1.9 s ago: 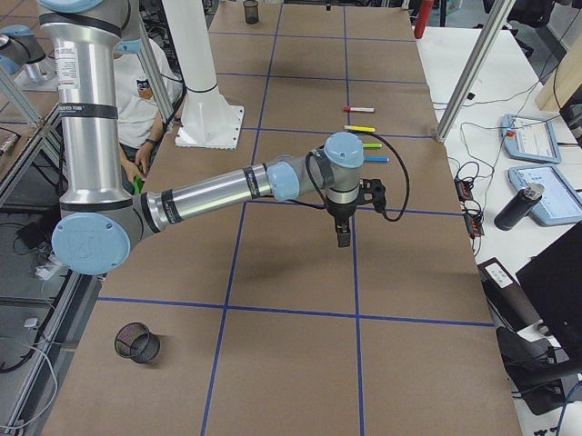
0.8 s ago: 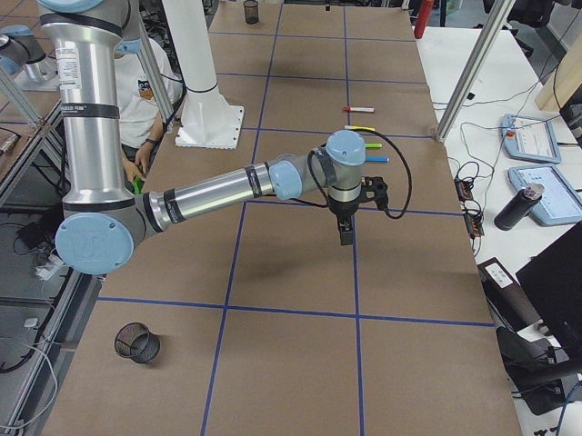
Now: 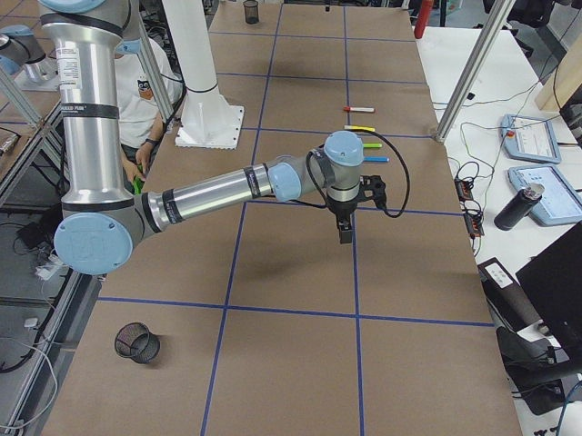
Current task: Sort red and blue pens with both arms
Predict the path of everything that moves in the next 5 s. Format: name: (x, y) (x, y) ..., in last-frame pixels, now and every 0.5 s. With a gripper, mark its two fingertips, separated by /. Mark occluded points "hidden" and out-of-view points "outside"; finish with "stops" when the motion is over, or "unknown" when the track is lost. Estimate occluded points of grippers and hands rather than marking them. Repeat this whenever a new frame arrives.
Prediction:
robot's left gripper: (331, 9)/(328, 16) (330, 9)/(328, 17) (331, 10)/(328, 18) (333, 11)/(330, 19) (343, 22)/(342, 29) (350, 45)/(349, 53) (354, 72)/(352, 81) (360, 89)/(358, 99) (359, 100)/(358, 110) (362, 107)/(361, 113) (363, 107)/(362, 114)
robot's right gripper: (339, 215)/(344, 241) (336, 205)/(341, 230) (338, 187)/(342, 210) (342, 177)/(345, 198) (343, 176)/(347, 197) (344, 176)/(347, 197) (343, 176)/(347, 197) (345, 175)/(349, 195) (348, 173)/(351, 193) stops

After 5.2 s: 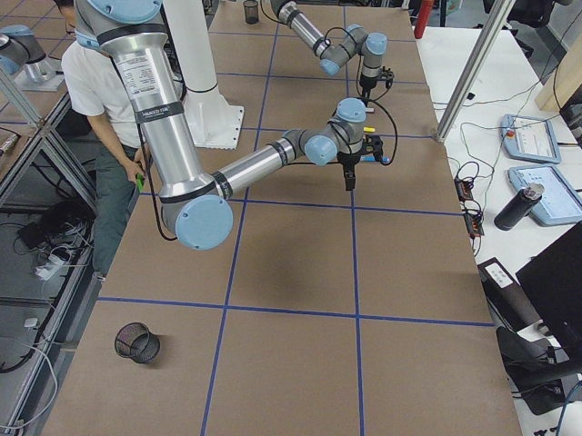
white pen with red cap: (359, 109) (359, 109) (359, 109) (360, 105) (360, 88) (347, 56) (339, 37) (330, 17) hidden hidden hidden
robot's left gripper: (363, 108)/(362, 114) (361, 109)/(360, 116) (360, 111)/(359, 116) (362, 110)/(362, 112) (362, 95)/(362, 97) (349, 61)/(349, 63) (338, 34)/(338, 36) (329, 16)/(329, 17) outside/(317, 0) outside outside
robot's right gripper: (346, 170)/(349, 190) (346, 171)/(349, 190) (346, 172)/(349, 191) (348, 171)/(351, 190) (354, 165)/(357, 184) (357, 162)/(359, 181) (359, 160)/(361, 178) (366, 156)/(368, 174) (369, 153)/(370, 170) (371, 148)/(371, 165) (373, 149)/(373, 167)

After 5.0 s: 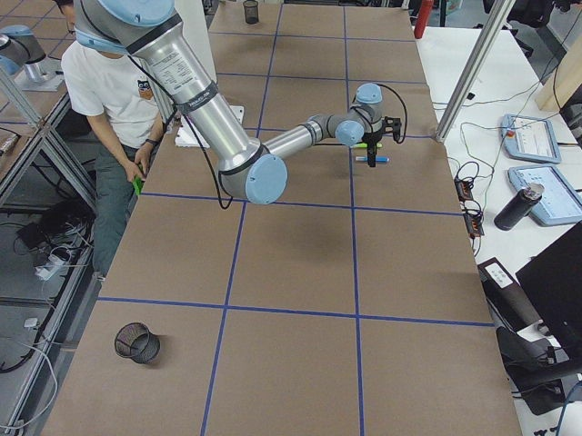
robot's right gripper: (373, 149)/(373, 167) (374, 149)/(373, 166) (374, 148)/(373, 165) (373, 146)/(372, 164) (373, 146)/(372, 163) (373, 146)/(371, 163) (371, 145)/(369, 162) (370, 143)/(368, 160) stops

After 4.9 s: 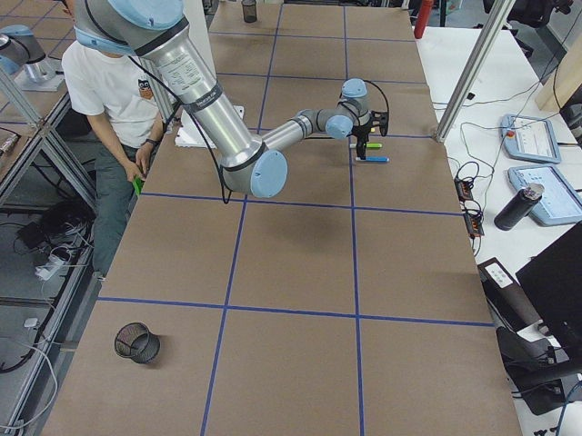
robot's left gripper: outside outside outside (256, 0)/(257, 1) outside/(256, 3) outside outside outside outside outside outside
robot's right gripper: (366, 143)/(364, 159) (366, 143)/(363, 159) (365, 142)/(363, 159) (366, 141)/(363, 158) (366, 141)/(363, 157) (366, 141)/(363, 158) (366, 141)/(362, 158) (367, 143)/(364, 159) (375, 147)/(371, 163) (380, 149)/(375, 164) (379, 153)/(376, 164)

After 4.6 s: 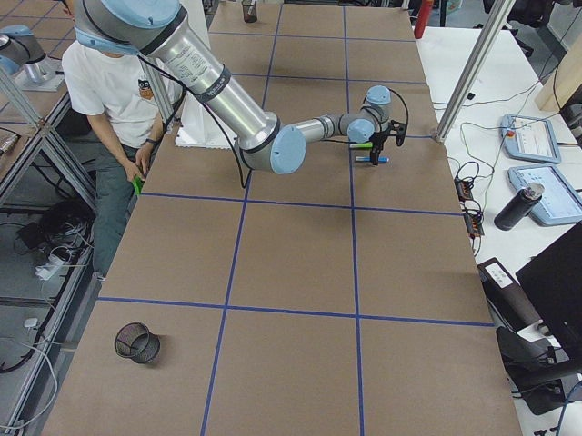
blue pen: (372, 159) (372, 159) (372, 159) (372, 159) (371, 161) (369, 164) (367, 166) (339, 194) (306, 232) (272, 274) (233, 293)
robot's right gripper: (380, 151)/(375, 165) (378, 155)/(376, 164) (377, 157)/(376, 164) (376, 157)/(375, 164) (375, 159)/(375, 162) (377, 152)/(378, 155) (371, 165)/(371, 169) (344, 194)/(344, 198) (306, 231)/(305, 236) (275, 271)/(273, 277) (232, 292)/(231, 299)

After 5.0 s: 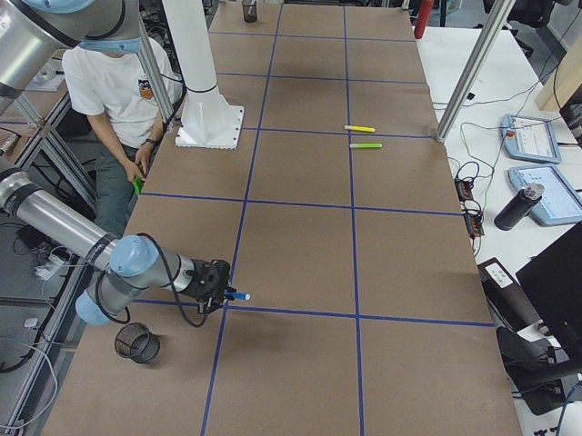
blue pen: (229, 294) (188, 312) (165, 321) (154, 325) (144, 329) (144, 328) (144, 327) (144, 329) (145, 330) (145, 333) (143, 338)
robot's right gripper: (228, 293)/(227, 299) (192, 310)/(190, 317) (169, 320)/(165, 326) (160, 328)/(156, 335) (159, 332)/(154, 338) (159, 329)/(155, 335) (160, 328)/(156, 334) (160, 330)/(156, 336) (161, 332)/(157, 338) (160, 332)/(156, 338) (164, 320)/(146, 345)

